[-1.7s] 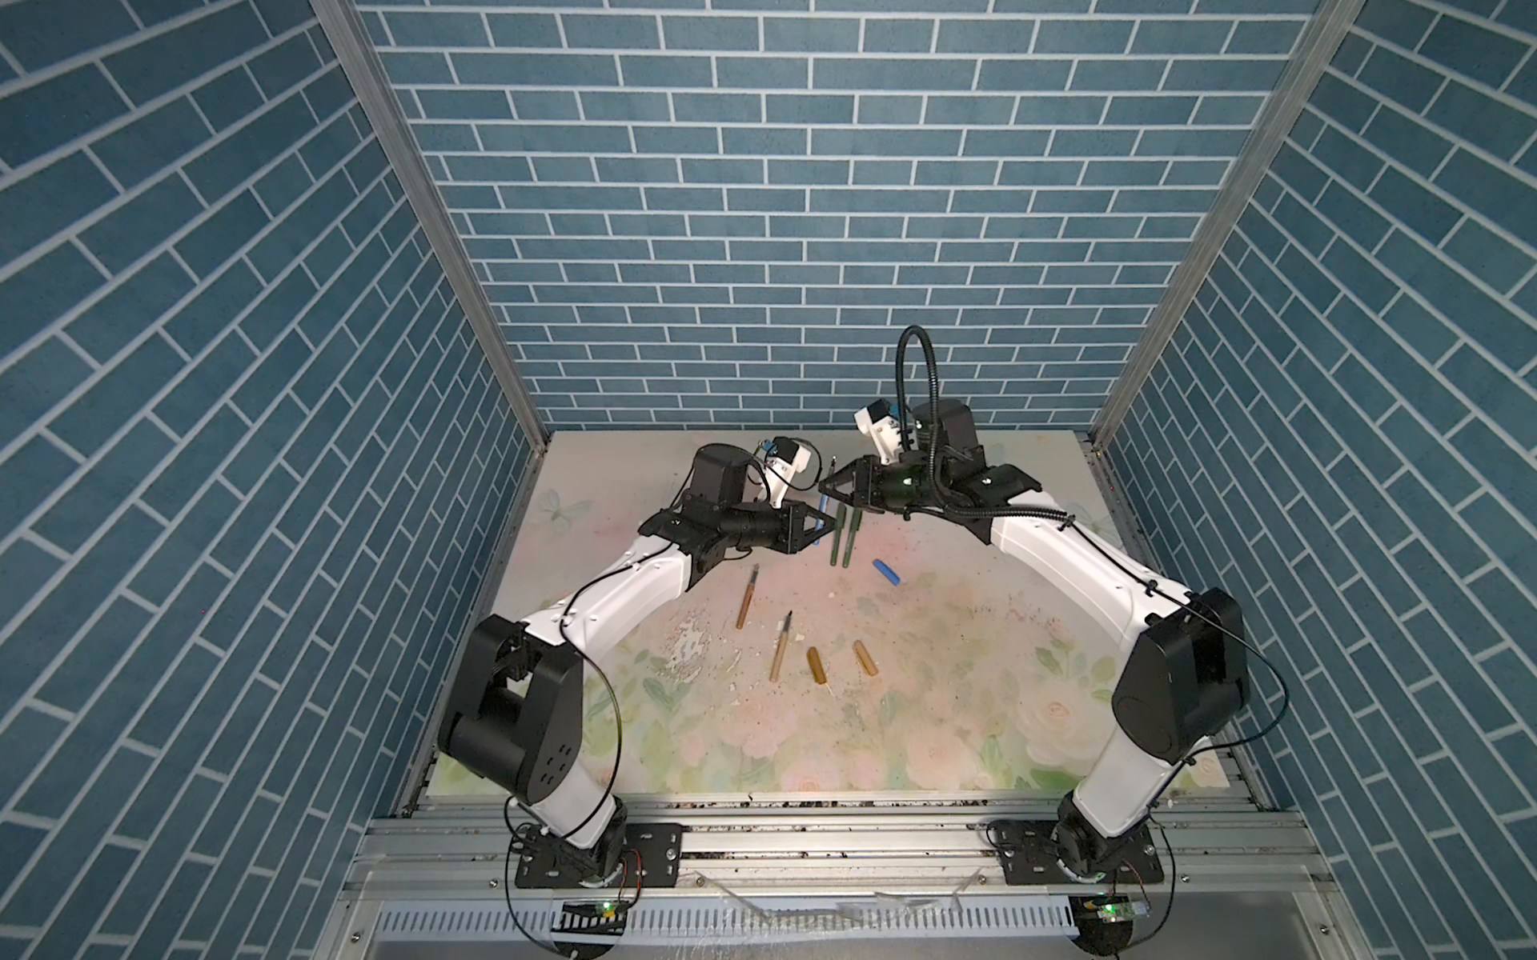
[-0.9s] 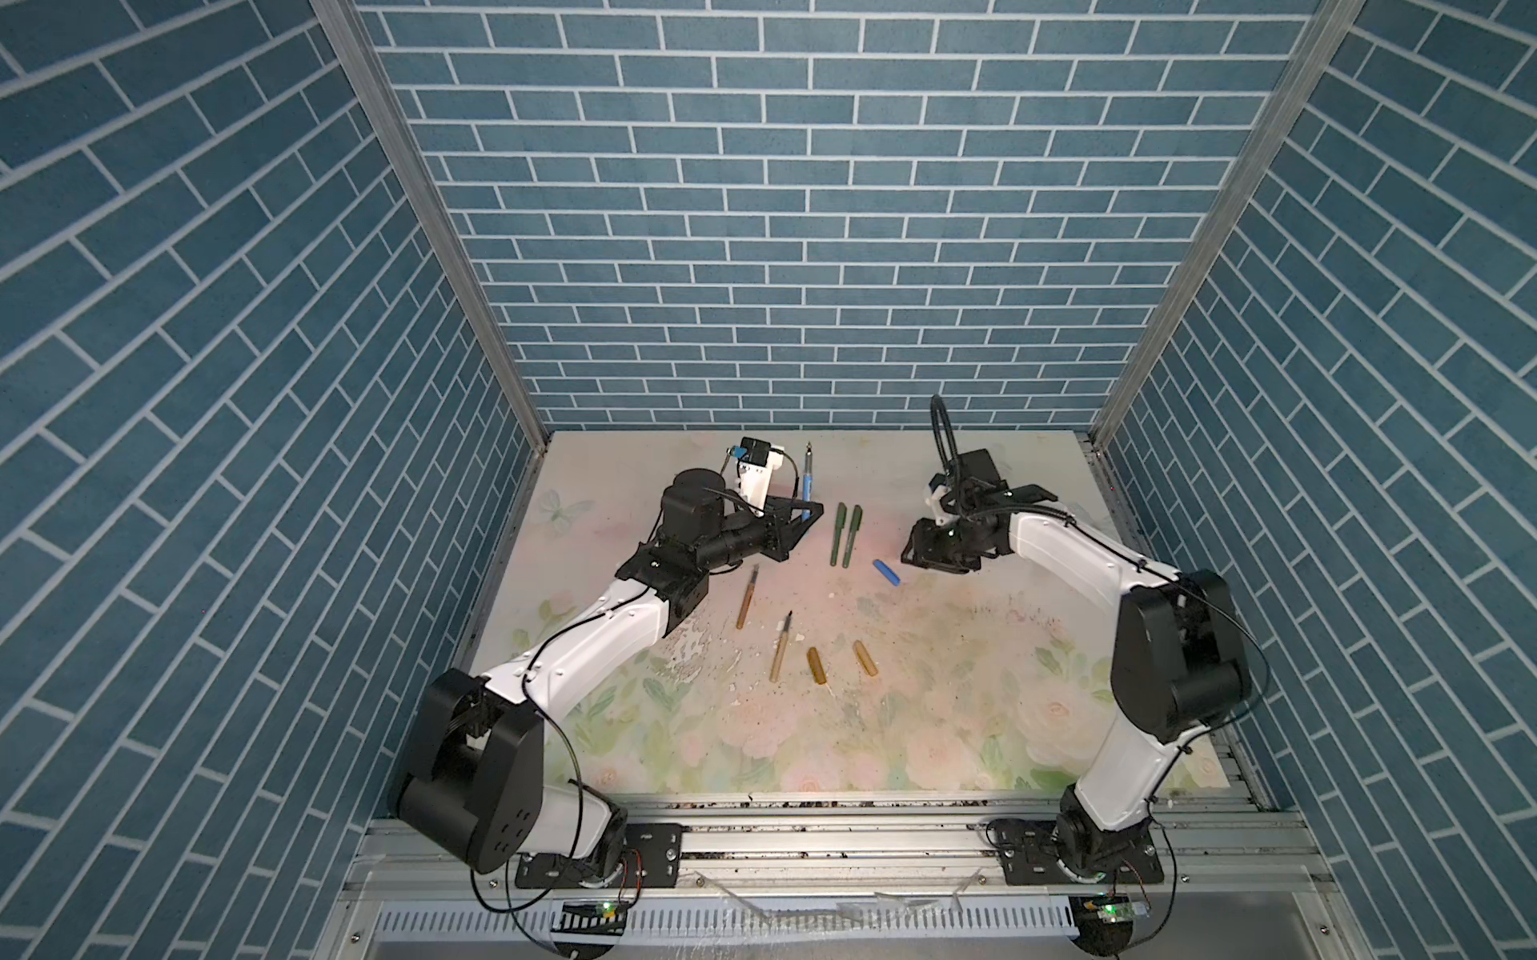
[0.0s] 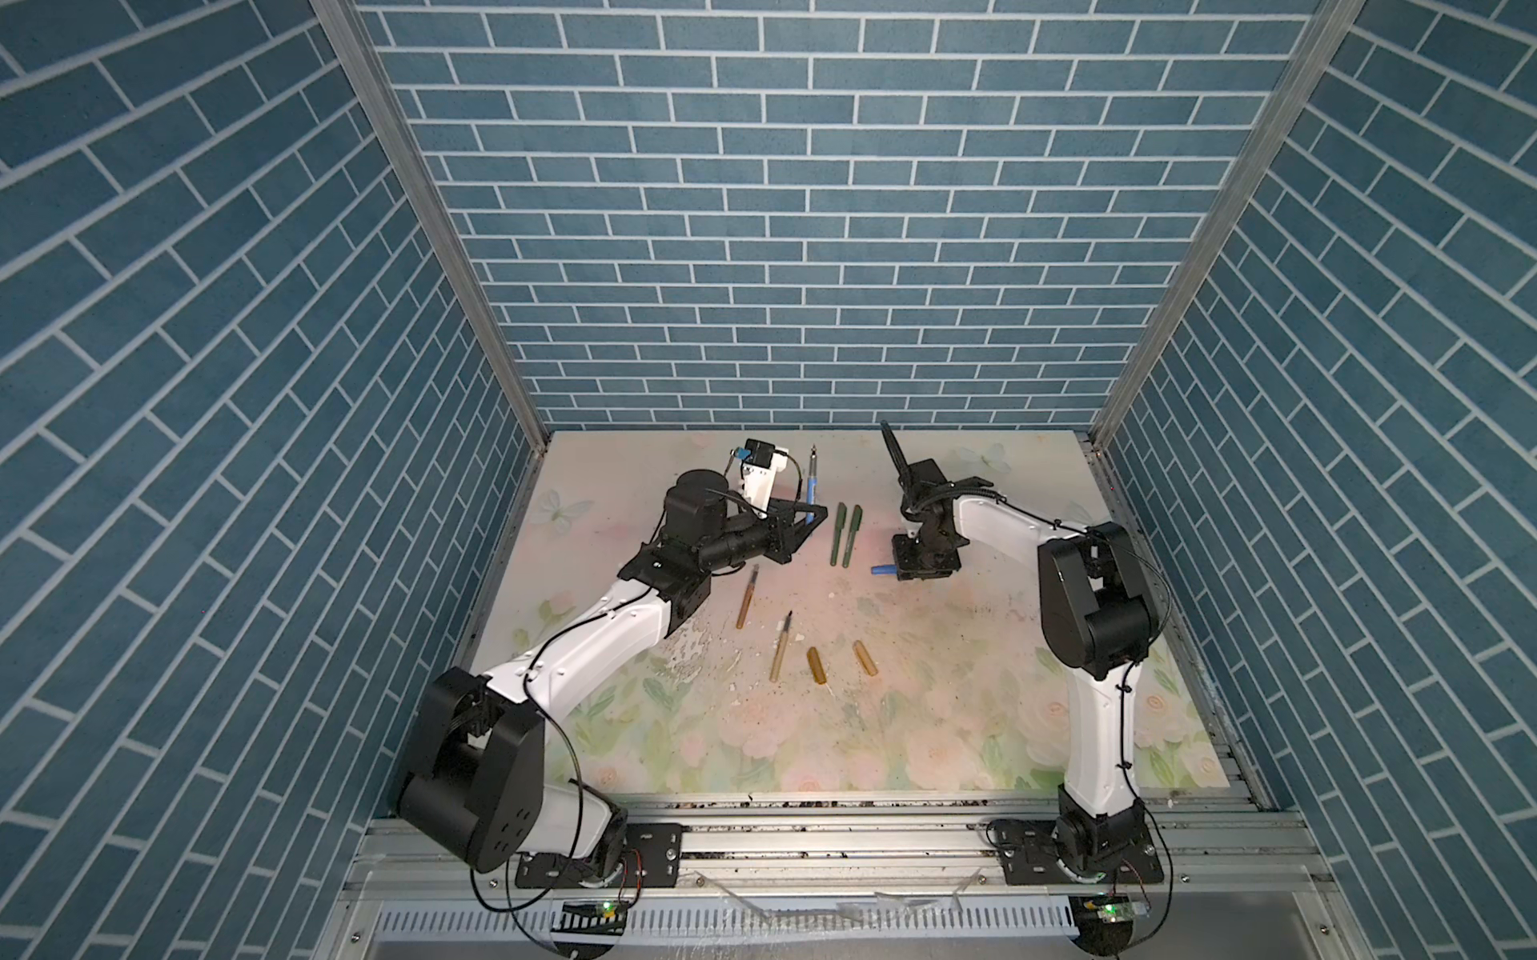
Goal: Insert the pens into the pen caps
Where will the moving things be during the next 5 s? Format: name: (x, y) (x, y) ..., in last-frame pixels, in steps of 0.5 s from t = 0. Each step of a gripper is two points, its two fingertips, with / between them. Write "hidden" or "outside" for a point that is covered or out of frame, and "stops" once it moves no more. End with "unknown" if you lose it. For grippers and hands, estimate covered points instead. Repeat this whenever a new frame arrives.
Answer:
blue pen cap: (886, 569) (886, 566) (886, 566) (884, 566) (884, 566) (883, 564) (881, 562) (874, 470) (857, 425) (846, 427) (836, 429)
robot's right gripper: (901, 577)/(921, 576) (893, 555)/(910, 554) (890, 561)/(897, 562) (882, 563)/(891, 565) (883, 566)/(891, 567) (880, 566)/(888, 567) (876, 562)/(883, 563) (870, 474)/(875, 474) (851, 425)/(856, 425) (831, 423)/(836, 424) (829, 427)/(833, 427)

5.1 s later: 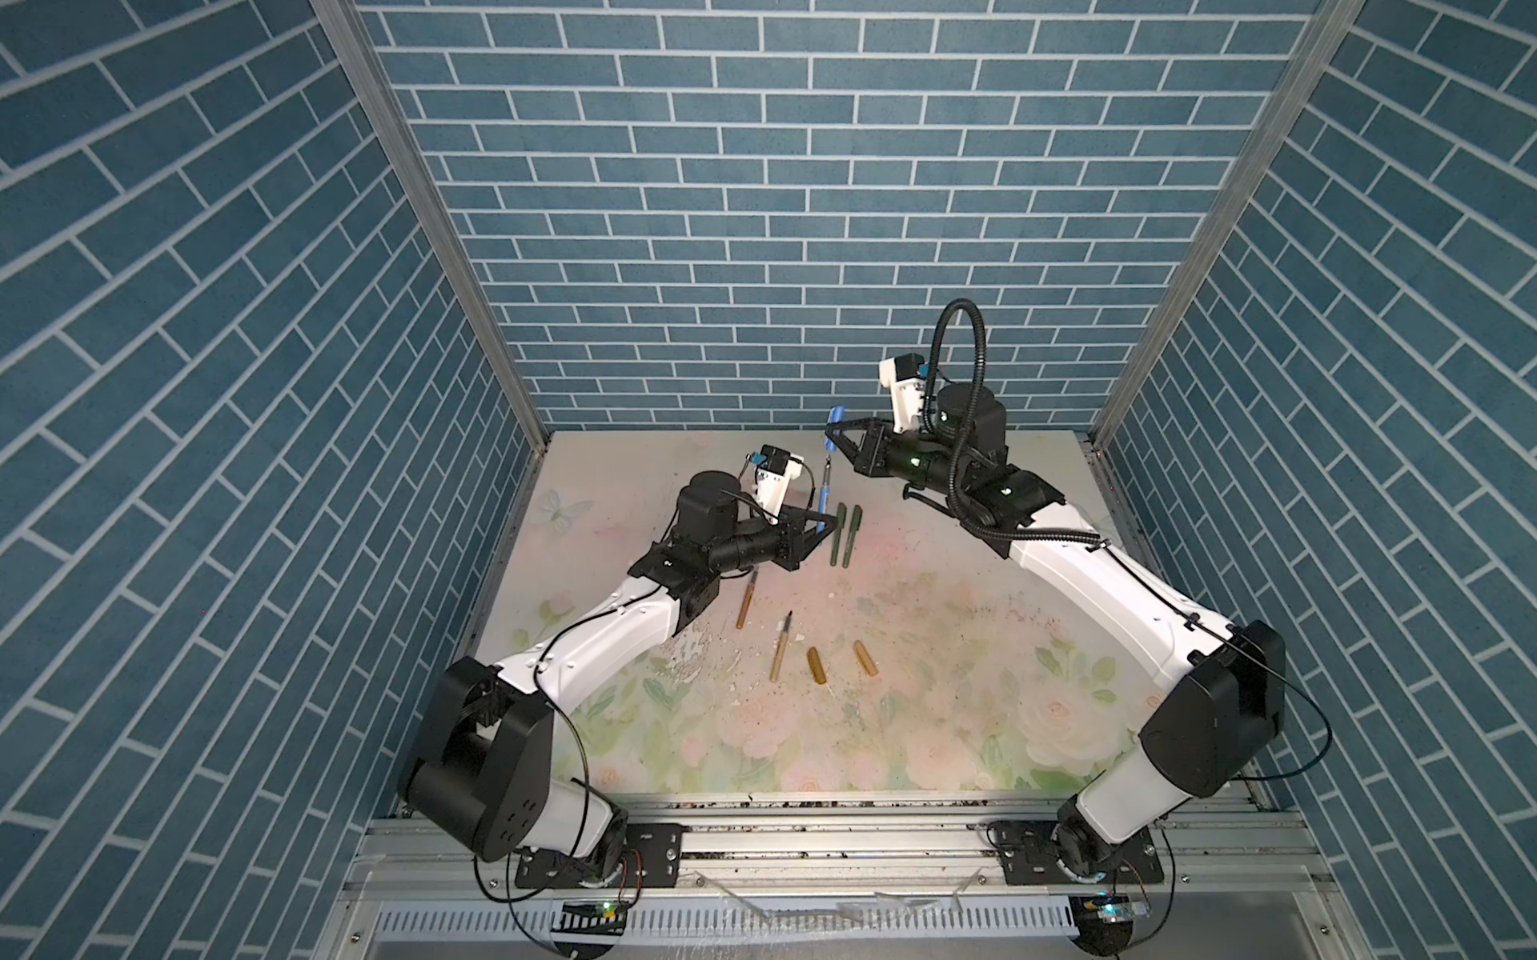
blue pen cap: (833, 430) (831, 437) (831, 450) (829, 463) (829, 478) (828, 477) (827, 476) (826, 475) (829, 481) (838, 469) (837, 454)
robot's left gripper: (833, 521)/(837, 522) (833, 521)/(837, 522) (832, 528)/(836, 530) (833, 526)/(837, 528) (832, 533)/(835, 534) (830, 521)/(834, 522) (827, 520)/(831, 522) (829, 521)/(833, 524) (830, 528)/(834, 530) (842, 514)/(845, 516) (852, 496)/(856, 498)
robot's right gripper: (827, 429)/(832, 429) (825, 438)/(830, 438) (824, 452)/(828, 453) (823, 465)/(827, 465) (821, 480)/(826, 480) (819, 492)/(834, 492) (838, 437)/(850, 436) (826, 446)/(835, 445) (824, 458)/(828, 457) (835, 448)/(839, 447) (849, 434)/(853, 433)

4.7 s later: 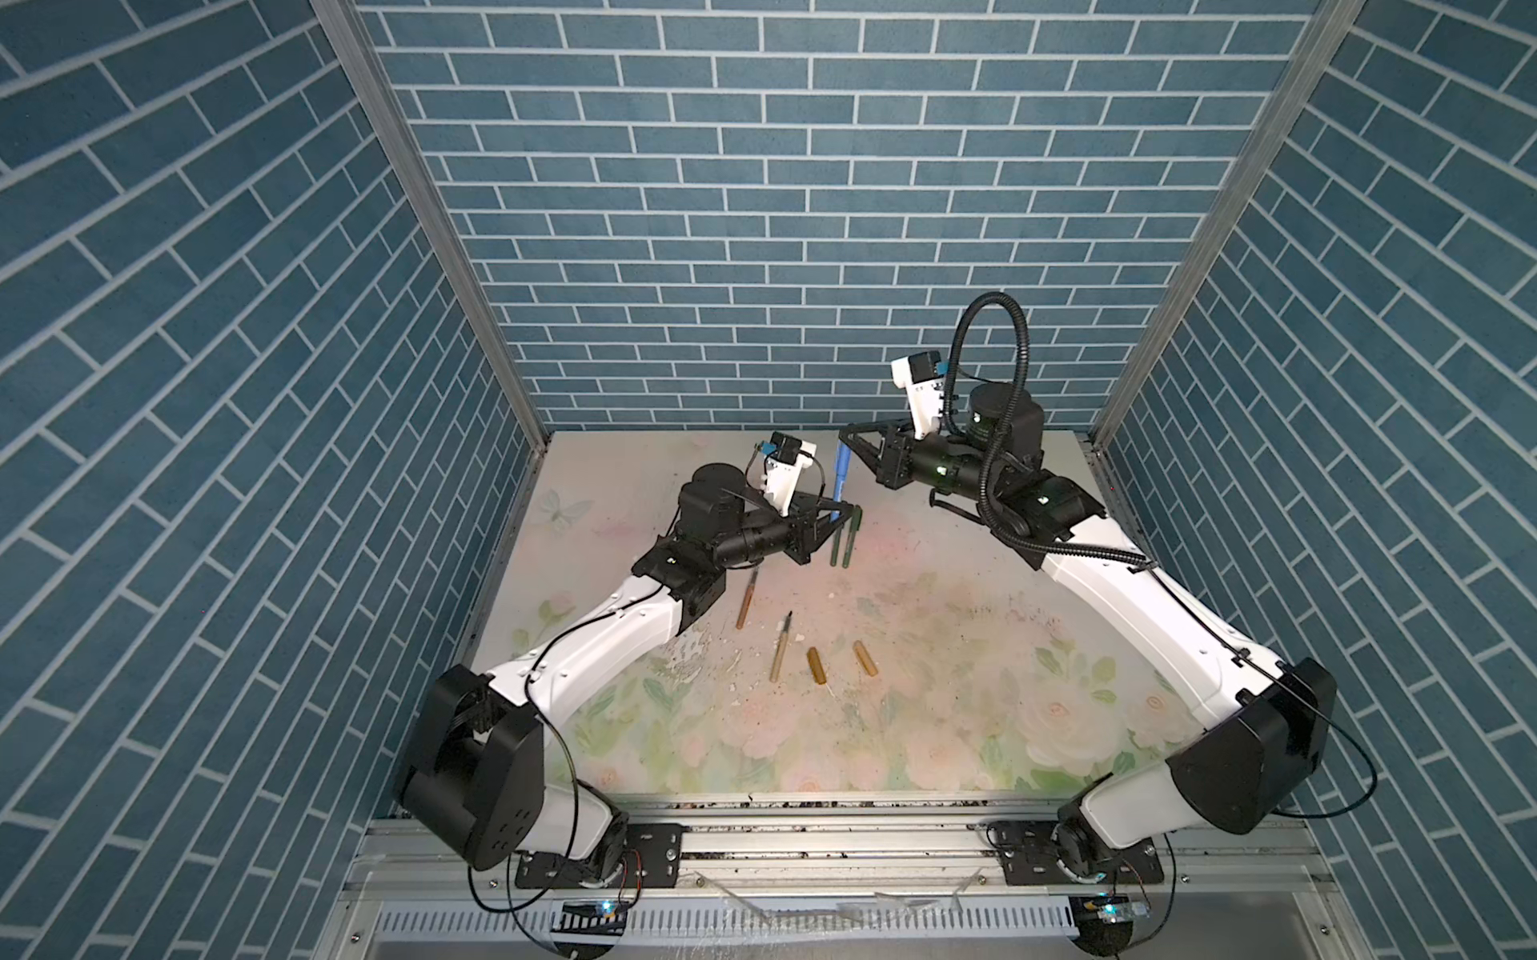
blue pen: (838, 487) (830, 479) (824, 474) (818, 469) (815, 466) (814, 454) (829, 480) (847, 516) (866, 552) stops
blue pen cap: (843, 458) (834, 450) (825, 445) (818, 441) (815, 437) (816, 423) (831, 451) (850, 491) (868, 530) stops
robot's left gripper: (846, 502)/(849, 504) (853, 499)/(857, 501) (835, 504)/(838, 506) (832, 497)/(835, 498) (831, 496)/(834, 497) (818, 495)/(841, 501) (805, 500)/(843, 509) (733, 490)/(782, 482) (737, 495)/(777, 477) stops
robot's right gripper: (839, 439)/(844, 438) (850, 434)/(855, 433) (838, 450)/(857, 447) (826, 457)/(839, 455) (811, 471)/(815, 470) (810, 462)/(814, 461) (845, 408)/(849, 407) (879, 496)/(883, 497) (868, 546)/(873, 547) (868, 543)/(879, 548) (873, 528)/(885, 533)

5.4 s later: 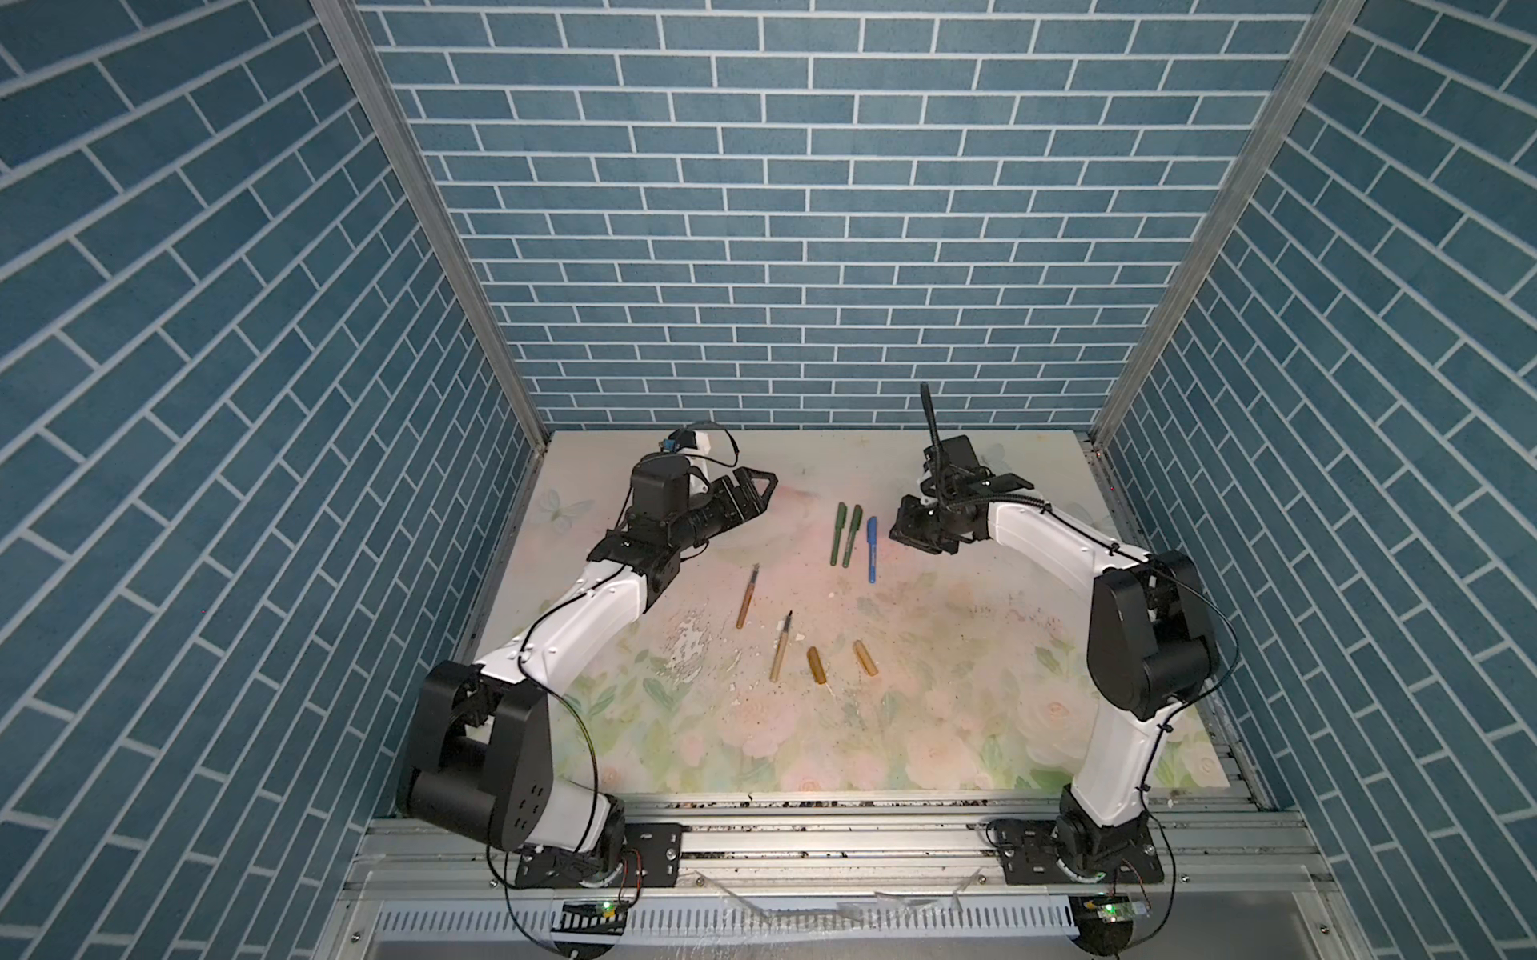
tan pen: (780, 646) (780, 646) (780, 646) (780, 646) (780, 646) (780, 646) (780, 646) hidden (867, 594) (879, 598) (880, 598)
robot's left gripper: (741, 496)/(774, 479) (738, 490)/(769, 485) (736, 578)/(770, 581) (750, 619)/(784, 627) (769, 664)/(787, 670) (773, 667)/(786, 672) (776, 666)/(780, 668) (804, 619)/(809, 621) (862, 620)/(866, 622) (873, 621)/(877, 624) (869, 619)/(886, 631)
robot's right gripper: (892, 534)/(905, 538) (915, 563)/(928, 566) (903, 593)/(915, 595) (914, 581)/(926, 583) (916, 582)/(925, 583) (918, 582)/(926, 583) (918, 583)/(926, 584) (898, 590)/(914, 591) (877, 584)/(891, 577) (874, 588)/(879, 585) (873, 589)/(875, 588)

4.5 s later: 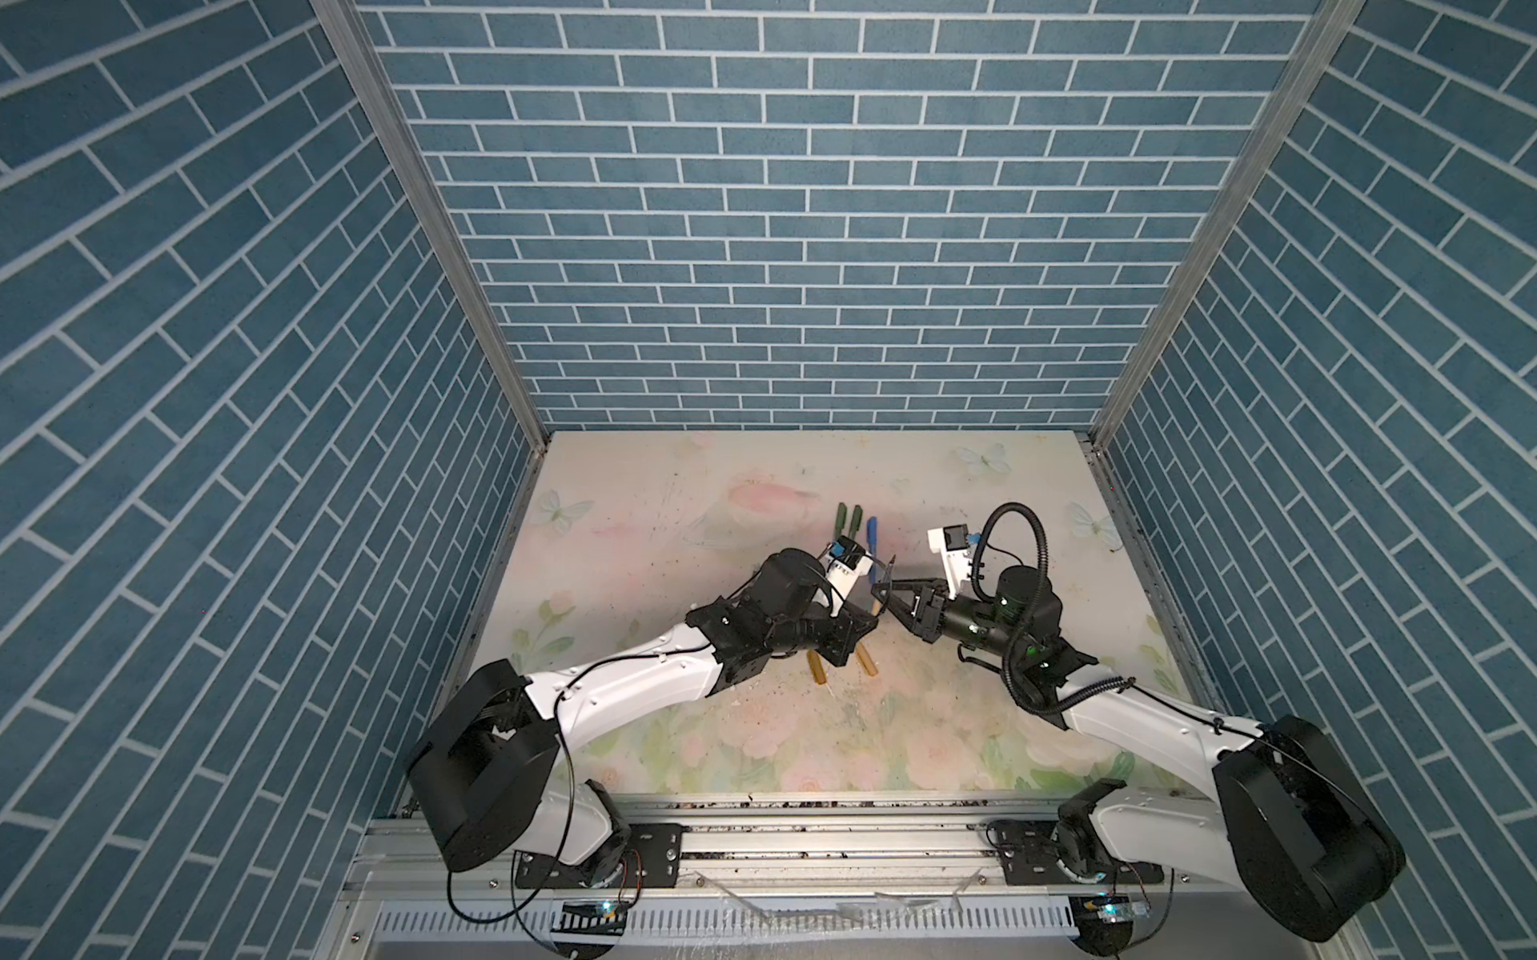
tan pen: (879, 598) (880, 598) (881, 597) (867, 581) (855, 545) (842, 517) (834, 510) (834, 512) (829, 512) (825, 513) (837, 521)
tan pen cap: (865, 658) (865, 658) (865, 658) (865, 658) (865, 658) (865, 658) (865, 658) (869, 644) (881, 610) (893, 576) (892, 505)
robot's left gripper: (873, 621)/(877, 624) (869, 619)/(886, 631) (876, 622)/(881, 625) (850, 585)/(855, 588) (847, 527)/(851, 530) (854, 548)/(859, 551) stops
robot's right gripper: (874, 588)/(879, 585) (873, 589)/(875, 588) (871, 588)/(873, 587) (879, 579)/(886, 578) (901, 608)/(910, 609) (867, 637)/(880, 635) (859, 648)/(870, 645) (862, 655)/(871, 653) (860, 652)/(866, 650) (884, 584)/(890, 583) (888, 500)/(894, 499)

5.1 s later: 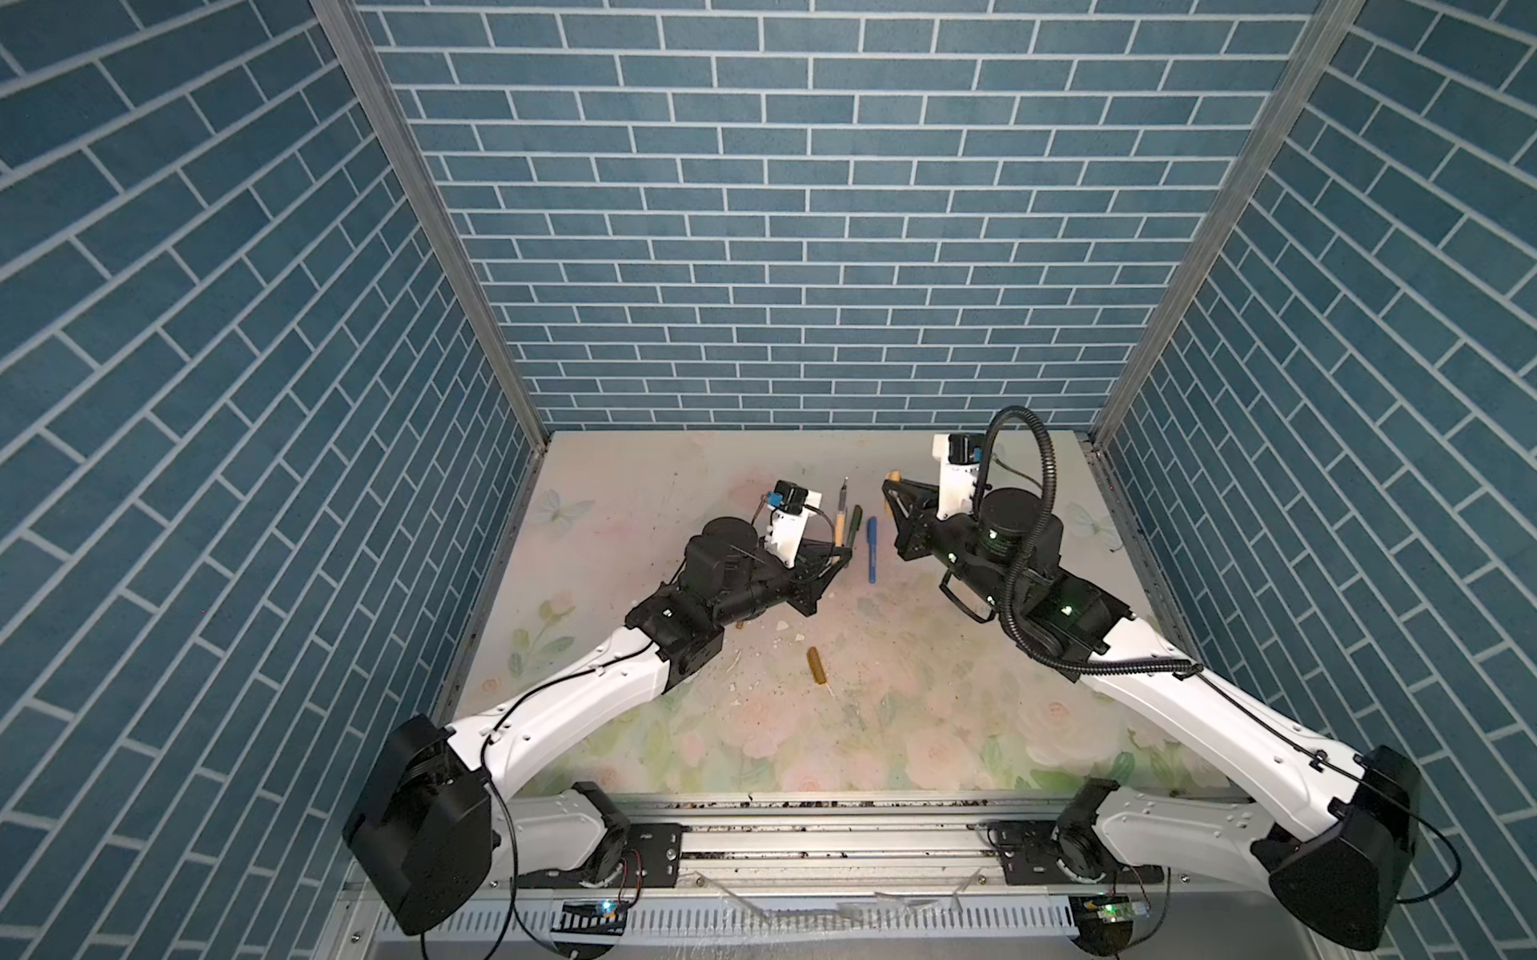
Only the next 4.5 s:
tan pen cap: (891, 490) (874, 469) (868, 464) (869, 470) (867, 478) (862, 484) (863, 492) stops
robot's right gripper: (886, 484)/(893, 483) (867, 448)/(873, 447) (862, 454)/(868, 454) (866, 462)/(871, 461) (864, 468)/(869, 467) (857, 478)/(863, 477) (859, 484)/(864, 484) stops

